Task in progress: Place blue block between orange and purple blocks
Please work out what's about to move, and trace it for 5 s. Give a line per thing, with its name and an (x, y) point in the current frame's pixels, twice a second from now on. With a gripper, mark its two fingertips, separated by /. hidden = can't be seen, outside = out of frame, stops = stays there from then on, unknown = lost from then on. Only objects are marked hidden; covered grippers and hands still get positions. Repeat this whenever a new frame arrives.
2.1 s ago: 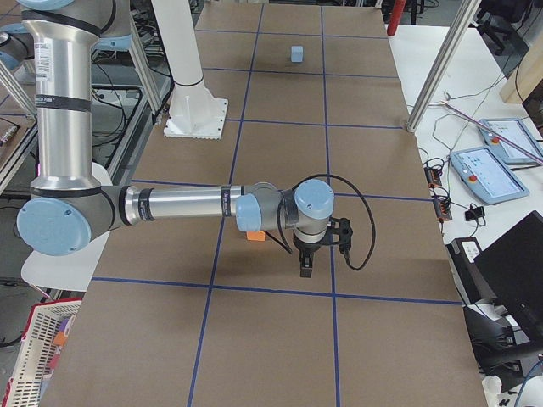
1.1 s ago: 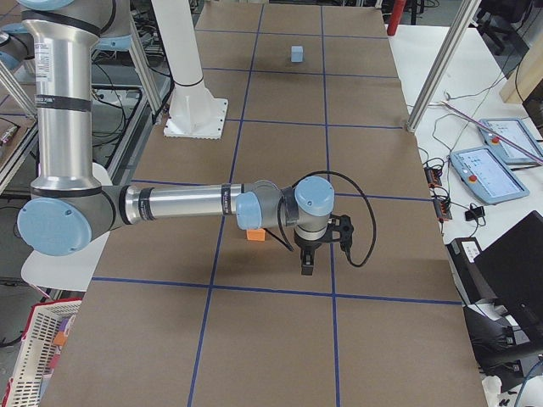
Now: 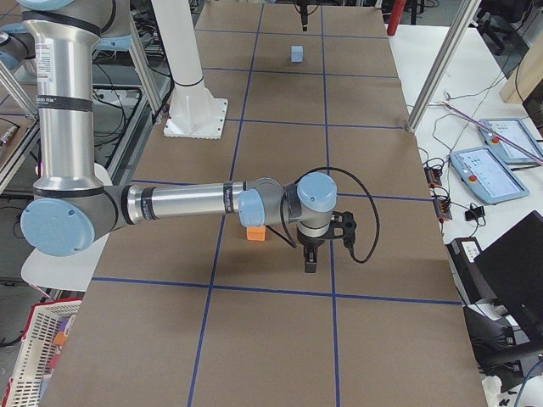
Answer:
light blue block: (297, 54) (297, 54) (297, 54) (297, 54) (298, 53) (306, 58) (317, 63) (315, 79) (314, 96) (312, 114) (311, 119)
robot's left gripper: (303, 25)/(304, 32) (300, 39)/(301, 47) (300, 45)/(300, 54) (296, 51)/(296, 59) (295, 54)/(295, 59) (302, 48)/(303, 54) (313, 60)/(314, 66) (316, 86)/(316, 93) (312, 105)/(311, 112) (308, 114)/(307, 120) (309, 112)/(308, 123)
robot's right gripper: (309, 238)/(309, 267) (311, 237)/(311, 265) (311, 236)/(312, 265) (311, 237)/(312, 265) (312, 235)/(312, 263) (312, 232)/(314, 260) (312, 232)/(313, 260) (312, 230)/(314, 258) (313, 227)/(315, 255) (313, 223)/(315, 251) (318, 218)/(321, 245)

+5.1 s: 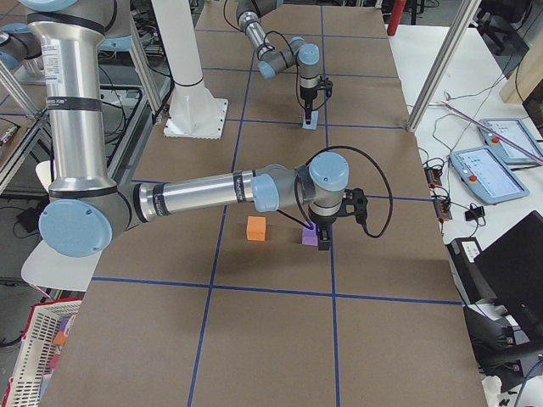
light blue block: (311, 120) (311, 120) (311, 120) (311, 120) (311, 120) (311, 120) (311, 120) (311, 119) (313, 112) (315, 106) (317, 104)
robot's left gripper: (310, 111)/(309, 122) (325, 93)/(325, 104) (340, 62)/(338, 72) (344, 34)/(341, 43) (344, 18)/(340, 27) (344, 12)/(339, 21) stops
robot's right gripper: (321, 215)/(324, 242) (338, 181)/(341, 207) (337, 135)/(337, 155) (328, 108)/(327, 124) (322, 98)/(322, 112) (317, 105)/(317, 117) (314, 109)/(314, 121) (311, 113)/(312, 125) (310, 117)/(310, 126) (313, 111)/(313, 119) (318, 97)/(317, 105)

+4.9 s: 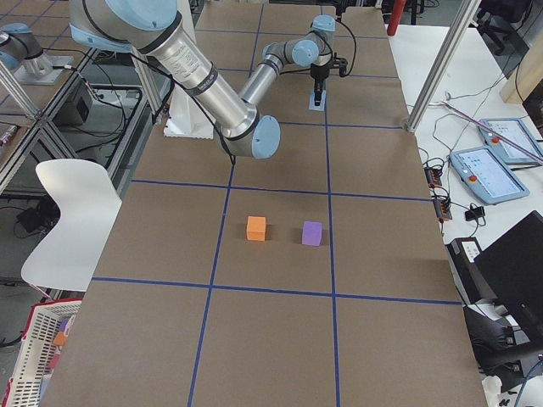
light blue block: (317, 101) (314, 126) (311, 151) (304, 179) (297, 209) (294, 221) (290, 223) (287, 225) stops
robot's right gripper: (317, 98)/(317, 106) (319, 109)/(318, 118) (312, 142)/(312, 152) (301, 186)/(301, 198) (295, 207)/(296, 220) (294, 215)/(294, 228) (289, 217)/(289, 230) (285, 221)/(286, 233) stops

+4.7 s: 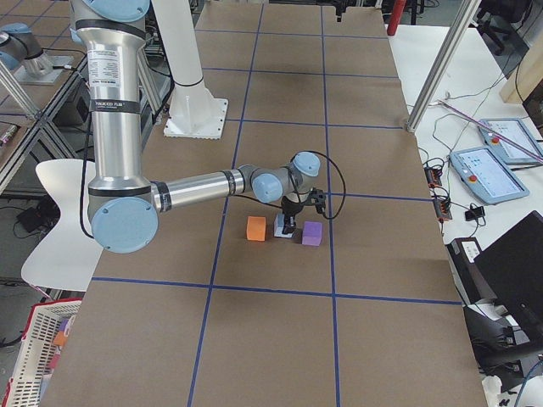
robot's left gripper: (343, 13)/(339, 22) (343, 14)/(338, 22) (343, 14)/(338, 22) (342, 6)/(337, 14) outside/(321, 2) outside outside outside stops
robot's right gripper: (283, 221)/(284, 233) (286, 214)/(288, 234) (297, 208)/(298, 230) (306, 220)/(310, 245) (298, 233)/(300, 261) (291, 240)/(292, 269) (291, 247)/(290, 276) (295, 241)/(293, 270) (293, 244)/(290, 273) stops

